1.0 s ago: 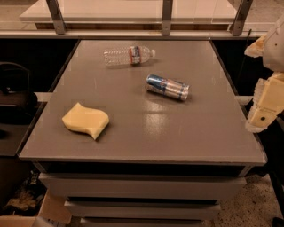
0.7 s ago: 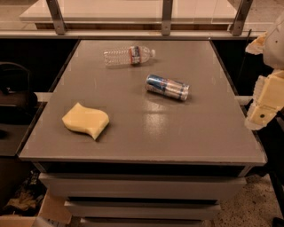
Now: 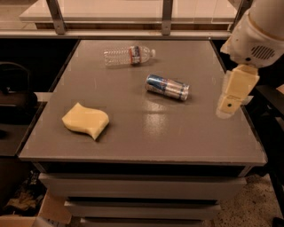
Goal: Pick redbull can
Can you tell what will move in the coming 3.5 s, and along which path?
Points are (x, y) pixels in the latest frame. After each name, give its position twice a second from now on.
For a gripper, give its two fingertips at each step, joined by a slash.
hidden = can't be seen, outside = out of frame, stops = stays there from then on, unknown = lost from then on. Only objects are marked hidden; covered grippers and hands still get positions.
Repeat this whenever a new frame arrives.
blue and silver Red Bull can: (167, 87) (167, 87) (167, 87) (167, 87) (167, 87) (166, 87) (164, 85) (163, 78)
robot gripper: (223, 116)/(223, 50) (206, 115)/(209, 56) (190, 113)/(197, 62) (180, 111)/(186, 64) (172, 110)/(178, 68) (170, 102)/(174, 75) (169, 95)/(172, 78) (169, 88)/(172, 71)

